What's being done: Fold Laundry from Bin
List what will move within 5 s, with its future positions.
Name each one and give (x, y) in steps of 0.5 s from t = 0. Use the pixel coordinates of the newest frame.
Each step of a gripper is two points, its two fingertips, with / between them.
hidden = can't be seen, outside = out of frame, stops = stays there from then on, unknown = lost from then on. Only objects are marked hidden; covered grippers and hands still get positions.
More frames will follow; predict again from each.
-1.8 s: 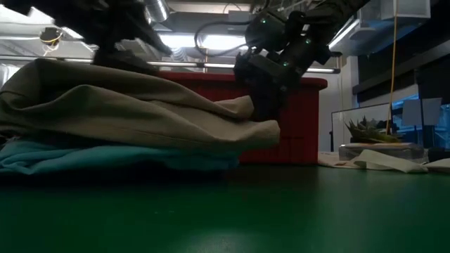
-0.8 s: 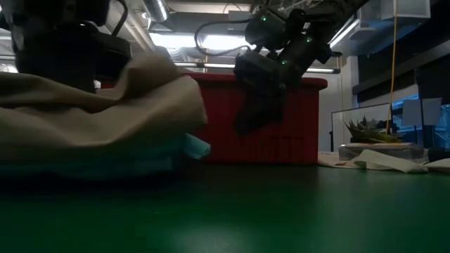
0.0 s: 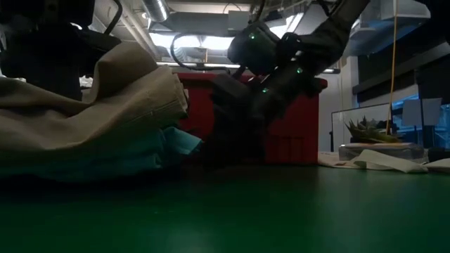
folded tan garment: (86, 112) (83, 108) (83, 107) (80, 106) (72, 80) (73, 75) (72, 76) (65, 69) (59, 64) (57, 59) (56, 51)
folded teal garment: (101, 158) (96, 155) (95, 155) (92, 156) (83, 148) (81, 146) (79, 145) (76, 143) (74, 141) (73, 136) (71, 126)
black garment with drawstring: (86, 183) (85, 183) (84, 183) (83, 183) (80, 182) (79, 181) (79, 181) (78, 180) (77, 178) (78, 176) (78, 171)
left gripper: (67, 125)/(60, 132) (63, 127)/(56, 134) (62, 129)/(55, 136) (57, 127)/(50, 134) (51, 73)/(44, 80) (69, 60)/(64, 68) (71, 63)/(50, 87) (46, 73)/(28, 119) (28, 81)/(14, 141) outside outside
right gripper: (190, 155)/(205, 169) (152, 128)/(169, 163) (144, 120)/(159, 163) (136, 125)/(151, 168) (132, 126)/(147, 169) (132, 126)/(146, 169) (132, 126)/(146, 169) (132, 126)/(146, 169) (132, 126)/(146, 169) (130, 123)/(143, 165) (125, 114)/(135, 154)

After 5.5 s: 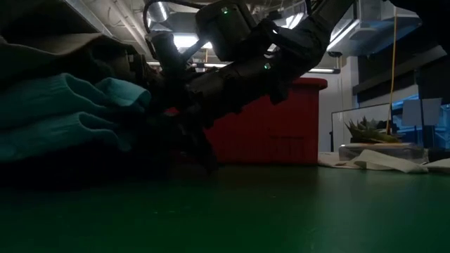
folded tan garment: (55, 44) (58, 53) (67, 54) (76, 41) (69, 30) (63, 22) (57, 15) hidden hidden hidden hidden
folded teal garment: (69, 116) (75, 129) (85, 132) (96, 125) (88, 113) (86, 105) (86, 96) (100, 71) (119, 41) (134, 17) (137, 12)
black garment with drawstring: (79, 166) (80, 172) (83, 175) (90, 173) (93, 167) (94, 161) (95, 154) (98, 136) (102, 114) (109, 94) (129, 77)
left gripper: outside outside outside outside outside outside outside outside outside (99, 43)/(99, 61) (119, 32)/(119, 48)
right gripper: (120, 105)/(127, 144) (146, 140)/(161, 160) (157, 153)/(175, 166) (157, 153)/(176, 167) (147, 129)/(167, 161) (139, 116)/(155, 147) (131, 107)/(143, 130) (127, 87)/(135, 107) (123, 64)/(128, 82) (124, 43)/(127, 59) (144, 31)/(146, 45)

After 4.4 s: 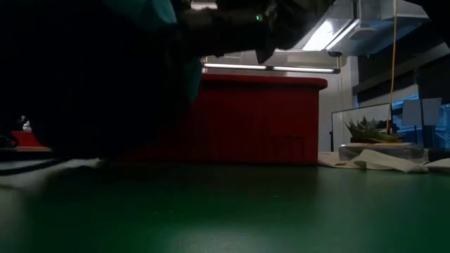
folded tan garment: hidden hidden hidden hidden (121, 9) (151, 22) (175, 36) (183, 47) (190, 58) (194, 62) (196, 62)
folded teal garment: (134, 18) (136, 13) (139, 8) (142, 4) (155, 10) (181, 26) (197, 39) hidden hidden hidden hidden
black garment with drawstring: (105, 97) (125, 80) (145, 64) (162, 50) (176, 47) (198, 52) (211, 59) hidden hidden hidden hidden
left gripper: (95, 46)/(95, 63) (115, 34)/(115, 51) (135, 23)/(135, 38) (153, 14)/(153, 28) (162, 19)/(161, 33) (171, 36)/(168, 49) (177, 53)/(173, 65) (180, 67)/(176, 77) (183, 80)/(178, 90) (184, 86)/(179, 95) (183, 87)/(178, 96)
right gripper: (120, 46)/(123, 62) (140, 33)/(142, 48) (160, 21)/(161, 34) (177, 10)/(177, 22) (183, 15)/(184, 27) (194, 31)/(197, 41) (205, 48)/(207, 57) (210, 65)/(213, 74) (215, 83)/(219, 92) (219, 92)/(224, 100) (224, 94)/(229, 103)

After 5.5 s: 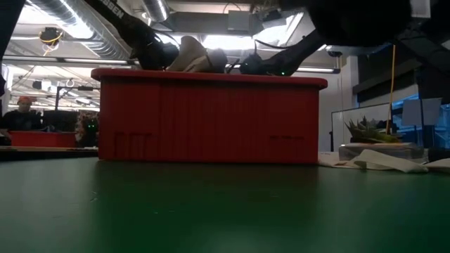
folded tan garment: (197, 62) (208, 74) (212, 79) hidden hidden hidden hidden hidden hidden hidden hidden
left gripper: (183, 87)/(177, 96) (181, 92)/(166, 100) (181, 92)/(165, 100) (184, 89)/(167, 97) (193, 62)/(186, 82) (173, 88)/(162, 93) (172, 91)/(160, 96) (170, 95)/(158, 98) (187, 81)/(175, 89) (203, 73)/(191, 83) (199, 58)/(190, 67)
right gripper: (229, 97)/(233, 105) (243, 106)/(253, 116) (248, 98)/(259, 109) (238, 67)/(252, 86) (224, 56)/(232, 79) (229, 88)/(240, 97) (233, 89)/(244, 97) (238, 90)/(247, 97) (228, 77)/(238, 90) (219, 75)/(229, 88) (224, 66)/(233, 76)

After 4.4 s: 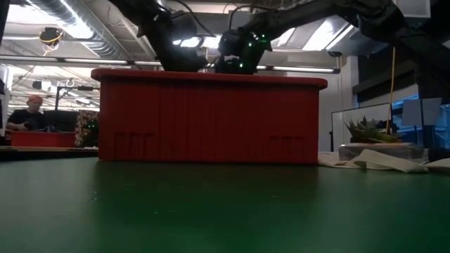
left gripper: (204, 76)/(191, 86) (200, 61)/(190, 70) (196, 47)/(189, 54) (165, 25)/(151, 37) (116, 0)/(89, 20) (112, 17)/(94, 53) (110, 36)/(91, 69) (116, 50)/(101, 72) (122, 65)/(111, 75) stops
right gripper: (218, 77)/(228, 90) (223, 68)/(232, 78) (228, 59)/(236, 66) outside outside (320, 27)/(353, 52) (362, 29)/(388, 60) (355, 48)/(375, 79) (347, 68)/(361, 97) (346, 72)/(359, 102) (349, 69)/(362, 99)

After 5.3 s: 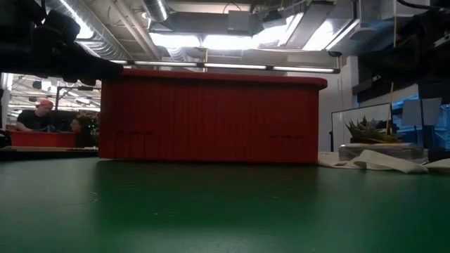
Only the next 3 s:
right gripper: (359, 58)/(373, 90) (359, 60)/(373, 91) (349, 70)/(362, 100) (359, 62)/(370, 93) stops

